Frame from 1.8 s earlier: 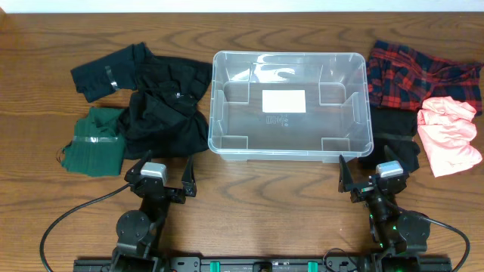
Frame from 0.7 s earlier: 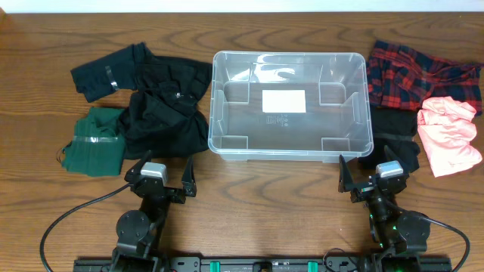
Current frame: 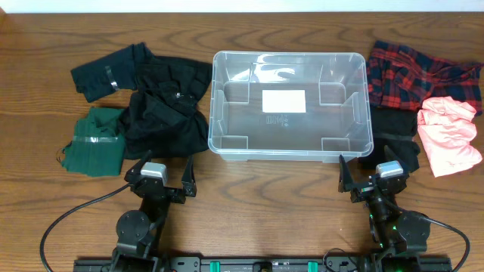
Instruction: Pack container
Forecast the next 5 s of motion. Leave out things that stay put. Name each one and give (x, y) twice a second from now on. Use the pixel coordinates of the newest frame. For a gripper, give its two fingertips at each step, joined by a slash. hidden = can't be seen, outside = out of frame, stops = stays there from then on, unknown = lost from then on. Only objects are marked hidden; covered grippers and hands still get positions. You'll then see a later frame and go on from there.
robot's left gripper: (153, 150)/(192, 156) (149, 146)/(189, 153) (129, 123)/(177, 129) (121, 92)/(167, 99) (121, 84)/(162, 90) (117, 94)/(154, 97) (134, 104)/(167, 107) (133, 104)/(166, 108) (129, 101)/(163, 104) (128, 98)/(161, 101) (140, 104)/(157, 106)

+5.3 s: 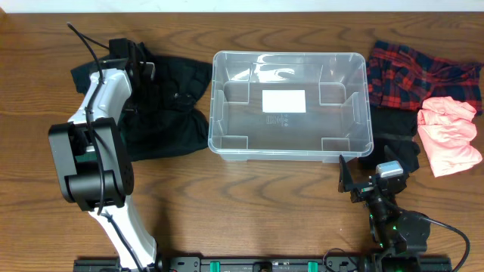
large black garment: (166, 109) (166, 110) (148, 74) (155, 57) (208, 63) (249, 75) (259, 81) (260, 83) (263, 86) (266, 92) (263, 95)
robot's left gripper: (148, 107)/(150, 107) (147, 106)/(149, 106) (126, 70)/(129, 70) (124, 52)/(126, 52) (187, 58)/(189, 58) (232, 72)/(234, 72) (244, 79)/(246, 79) (250, 83)/(252, 83) (251, 87)/(253, 87) (252, 93)/(254, 93) (234, 92)/(262, 90)

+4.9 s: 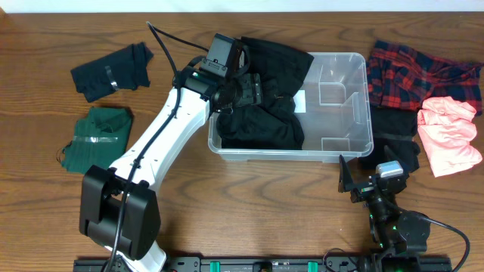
large black garment: (263, 95) (263, 95) (263, 96) (263, 98) (263, 102) stops
robot's left gripper: (235, 95)/(262, 92) (244, 80)/(255, 79) (260, 59)/(261, 60) (253, 69)/(254, 69) (249, 81)/(249, 81) (247, 82)/(248, 82) (249, 56)/(250, 56) (253, 63)/(254, 63) (253, 79)/(254, 79) (252, 65)/(253, 66) (248, 108)/(249, 109)

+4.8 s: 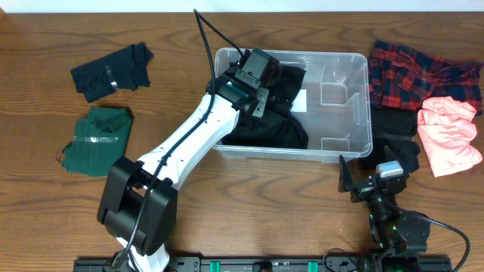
robot's left gripper: (245, 96)/(246, 96) (247, 123)/(247, 123) (250, 119)/(251, 119) (218, 91)/(219, 91) (117, 100)/(138, 95) (62, 122)/(95, 107) (78, 135)/(113, 122) (79, 136)/(114, 123) (84, 131)/(119, 120) (99, 120)/(134, 114) (102, 123)/(138, 120)

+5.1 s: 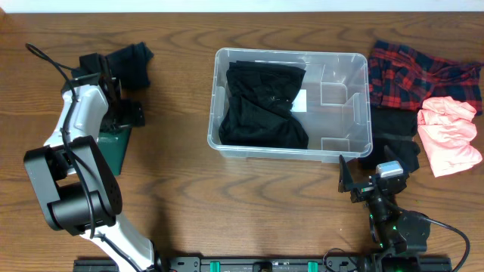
folded green garment: (96, 141) (96, 141) (96, 141) (97, 141) (98, 141) hidden hidden hidden (204, 39) (290, 52) (319, 71)
robot's left gripper: (101, 128)/(137, 124) (100, 135)/(137, 132) (100, 138)/(136, 135) (101, 135)/(133, 134) (108, 136)/(128, 135) (114, 135)/(121, 135) (113, 131)/(115, 130) (118, 79)/(120, 79) (202, 30)/(204, 30) (300, 59)/(301, 61) (307, 70)/(308, 72)

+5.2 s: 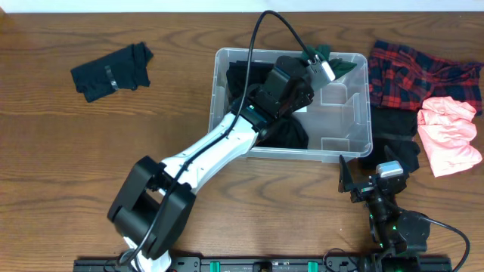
folded green garment: (318, 72) (318, 81) (319, 98) (320, 106) stops
robot's left gripper: (304, 71)/(305, 73) (305, 75)/(307, 79) (310, 75)/(322, 104) (299, 105)/(299, 106) (308, 96)/(309, 97) (286, 68)/(286, 68) (224, 51)/(225, 51) (133, 33)/(147, 32) (102, 52)/(137, 45) (107, 62)/(140, 57) (113, 70)/(141, 66)

